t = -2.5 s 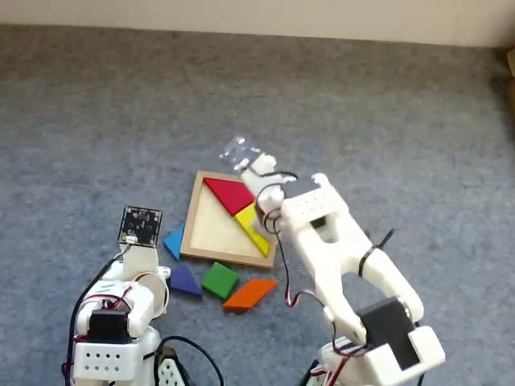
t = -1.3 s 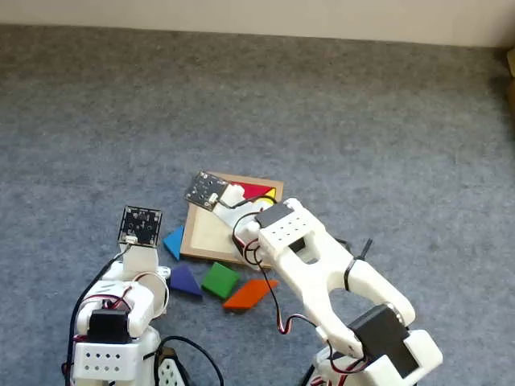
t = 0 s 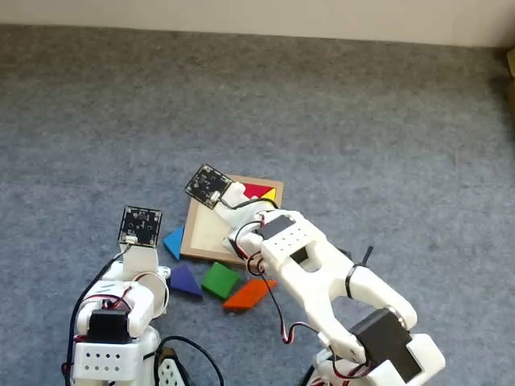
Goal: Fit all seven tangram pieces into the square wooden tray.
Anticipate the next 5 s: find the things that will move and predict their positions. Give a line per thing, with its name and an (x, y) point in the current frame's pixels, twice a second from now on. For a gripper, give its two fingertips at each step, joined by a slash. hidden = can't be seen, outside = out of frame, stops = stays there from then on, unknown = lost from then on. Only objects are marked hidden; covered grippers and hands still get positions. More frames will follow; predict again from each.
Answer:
left gripper: (145, 272)/(153, 273) (145, 272)/(153, 273) (145, 272)/(153, 273) (145, 272)/(153, 273) (145, 272)/(153, 273) (145, 273)/(153, 274) (138, 271)/(147, 273) (135, 271)/(145, 274) (137, 272)/(148, 277) (182, 275)/(216, 295) (198, 281)/(232, 296)
right gripper: (238, 254)/(256, 241) (240, 256)/(259, 242) (247, 253)/(266, 238) (273, 253)/(291, 240) (294, 254)/(311, 245) (315, 258)/(333, 254) (327, 261)/(345, 260) (332, 263)/(350, 263) (339, 267)/(356, 269) stops

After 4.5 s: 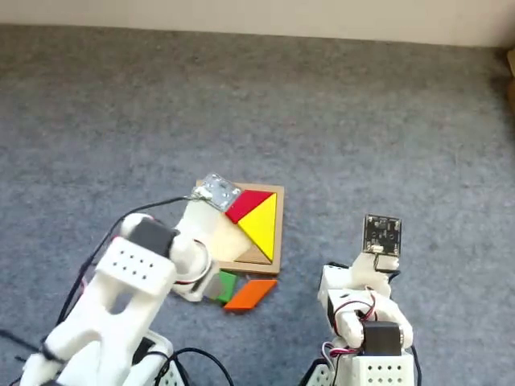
green square: (219, 285) (219, 285) (218, 285) (215, 286) (216, 286) hidden hidden (219, 232) (225, 236) (228, 240) (229, 240)
left gripper: (182, 275)/(216, 295) (198, 281)/(232, 296) (201, 284)/(236, 296) (202, 280)/(233, 295) (204, 274)/(231, 291) (201, 255)/(227, 272) (198, 236)/(224, 252) (205, 228)/(231, 244) (212, 228)/(240, 246) (211, 223)/(241, 242) (203, 225)/(232, 242)

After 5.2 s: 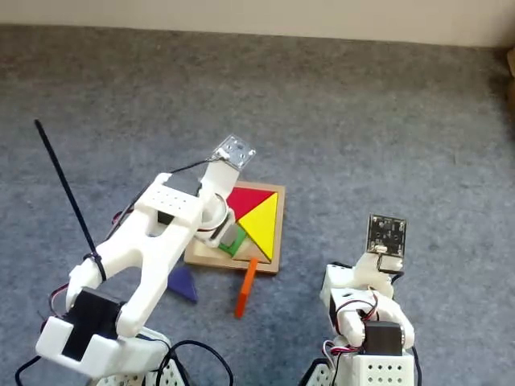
small brown triangle: (252, 255) (256, 258) (259, 260) (260, 261) (261, 261) (261, 261) (261, 261) hidden hidden hidden (261, 261)
green square: (230, 240) (234, 245) (237, 248) (239, 249) (241, 249) (242, 249) hidden (242, 249) hidden (242, 249) (242, 249)
orange parallelogram: (246, 288) (248, 289) (252, 292) (257, 300) (260, 304) (260, 304) (260, 304) (258, 302) (249, 295) hidden (227, 232)
left gripper: (200, 228)/(229, 245) (215, 231)/(244, 250) (220, 236)/(249, 254) (209, 243)/(238, 259) (204, 245)/(233, 260) (220, 235)/(249, 252) (227, 249)/(255, 268) (241, 283)/(268, 303) (243, 288)/(260, 304) (240, 279)/(256, 293) (223, 245)/(242, 255)

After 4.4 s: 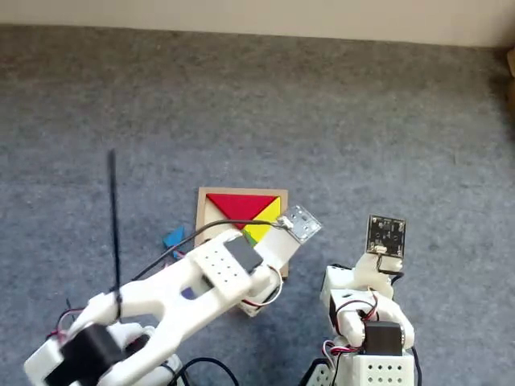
orange parallelogram: hidden hidden (225, 227) (227, 220) (228, 218) (223, 219) (221, 219) (219, 216) (216, 211) (213, 211) (201, 207)
left gripper: (243, 286)/(259, 301) (226, 252)/(245, 263) (214, 227)/(235, 235) (216, 221)/(236, 229) (217, 220)/(240, 230) (213, 222)/(246, 235) (211, 224)/(246, 238) (207, 221)/(242, 234) (201, 211)/(235, 221) (196, 211)/(230, 220) (178, 209)/(210, 217)

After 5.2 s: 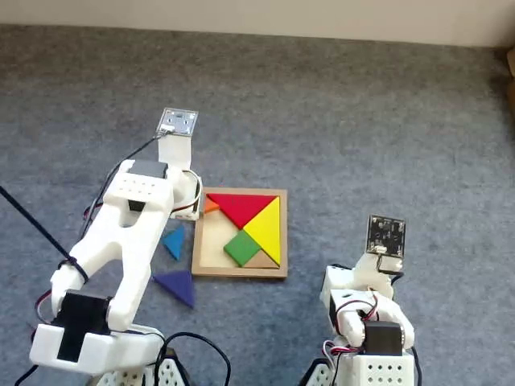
orange parallelogram: (195, 204) (195, 204) (195, 204) (195, 204) (195, 203) (194, 200) (194, 198) (203, 205) (208, 211) (210, 215) (213, 223)
left gripper: (167, 208)/(200, 215) (158, 194)/(188, 203) (151, 189)/(168, 211) (160, 192)/(168, 219) (177, 191)/(181, 217) (187, 190)/(188, 215) (192, 192)/(196, 212) (199, 199)/(214, 215) (201, 205)/(221, 212) (202, 211)/(223, 214) (197, 216)/(233, 220)

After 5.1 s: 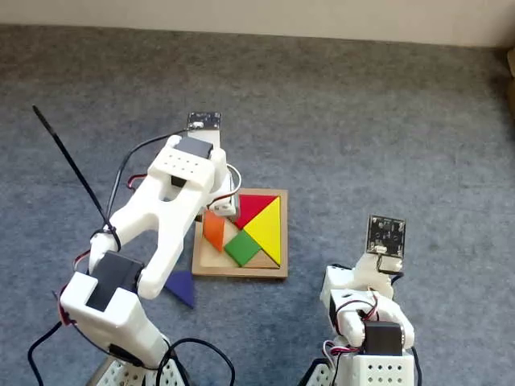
left gripper: (196, 217)/(236, 221) (192, 225)/(238, 228) (177, 221)/(222, 225) (177, 215)/(220, 220) (171, 208)/(215, 212) (155, 222)/(199, 227) (148, 244)/(186, 250) (153, 242)/(181, 247) (156, 240)/(178, 244) (157, 235)/(178, 242) (158, 231)/(178, 239)

